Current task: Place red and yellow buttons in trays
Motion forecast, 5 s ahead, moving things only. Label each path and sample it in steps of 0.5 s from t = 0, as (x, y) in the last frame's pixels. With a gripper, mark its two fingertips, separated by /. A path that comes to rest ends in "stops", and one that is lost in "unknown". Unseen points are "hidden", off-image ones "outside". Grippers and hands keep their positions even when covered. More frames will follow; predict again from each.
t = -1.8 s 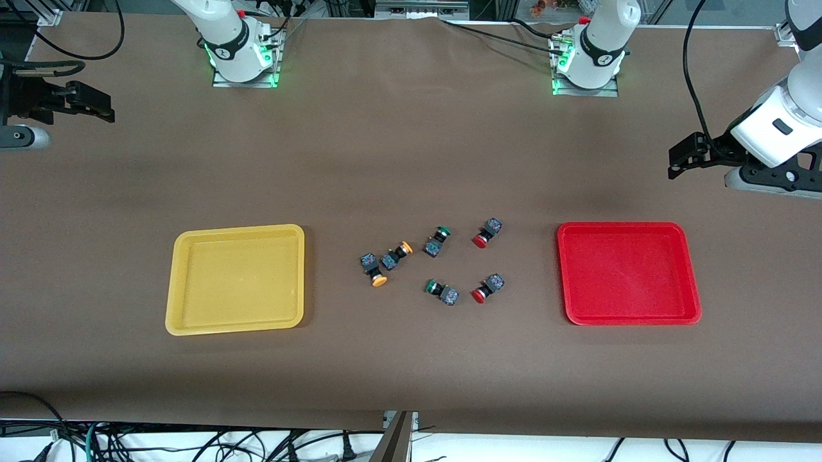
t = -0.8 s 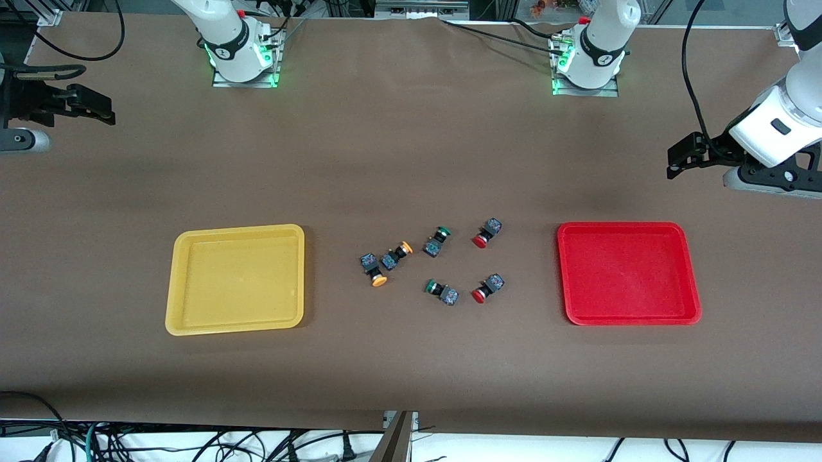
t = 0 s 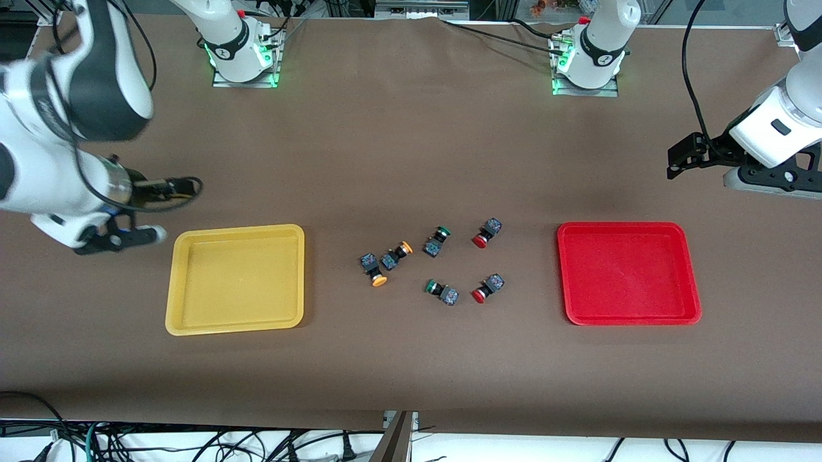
robot's left gripper: (670, 174)/(722, 180) (670, 174)/(722, 180) (670, 171)/(721, 177) (670, 171)/(721, 177) (670, 171)/(721, 176) (670, 170)/(721, 176) (670, 170)/(721, 176) (630, 182)/(677, 191) (555, 229)/(594, 241) (487, 225)/(518, 240) (468, 218)/(495, 232)
robot's right gripper: (139, 201)/(185, 194) (218, 247)/(258, 235) (293, 265)/(328, 251) (336, 270)/(367, 255) (346, 269)/(377, 255) (350, 270)/(377, 258) (345, 272)/(375, 259) (344, 272)/(375, 259) (343, 272)/(372, 260) (351, 271)/(365, 265) (351, 272)/(365, 266)

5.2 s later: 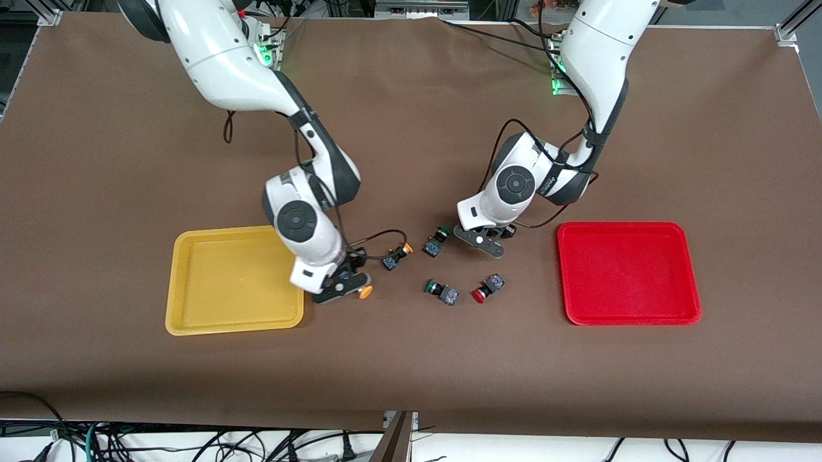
yellow push button: (360, 281) hidden hidden (205, 273) stops
robot's left gripper: (473, 221)/(491, 231) (499, 222)/(512, 229) (573, 239)/(587, 248) (600, 260)/(611, 271) (601, 260)/(614, 274) (584, 256)/(608, 284) (528, 259)/(549, 290) (479, 269)/(498, 299) (482, 277)/(493, 295) (522, 267)/(532, 279) (629, 273)/(639, 286)
robot's right gripper: (339, 277)/(354, 271) (230, 273)/(247, 270) (191, 261)/(206, 262) (186, 261)/(210, 263) (247, 270)/(282, 259) (317, 275)/(345, 251) (373, 271)/(391, 243) (378, 280)/(387, 249) (383, 280)/(389, 249) (392, 272)/(395, 247) (390, 271)/(392, 255)

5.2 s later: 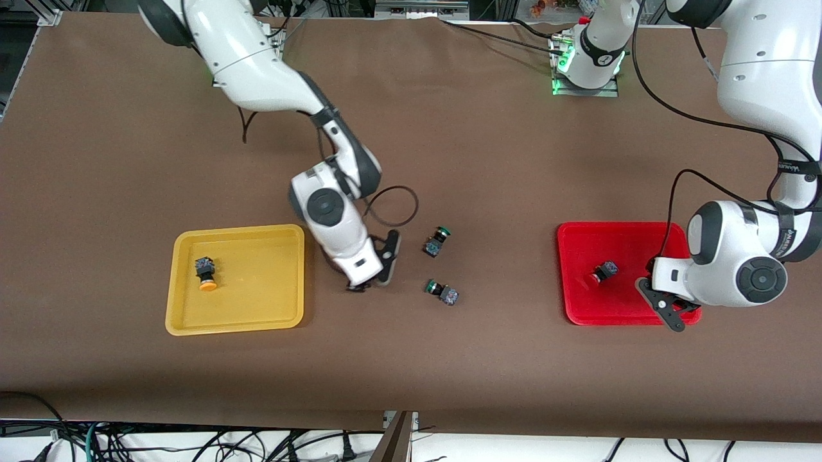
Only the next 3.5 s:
yellow push button: hidden (306, 281) (249, 270) (251, 265) stops
robot's left gripper: (649, 276)/(660, 289) (645, 273)/(663, 298) (630, 261)/(654, 291) (625, 260)/(651, 289) (642, 242)/(684, 268) (664, 214)/(719, 229) (672, 207)/(724, 210) (669, 163)/(720, 166)
robot's right gripper: (365, 286)/(370, 269) (284, 298)/(294, 281) (231, 280)/(246, 267) (235, 268)/(253, 261) (213, 272)/(247, 259) (180, 260)/(217, 249) (143, 207)/(188, 201) (82, 123)/(136, 122)

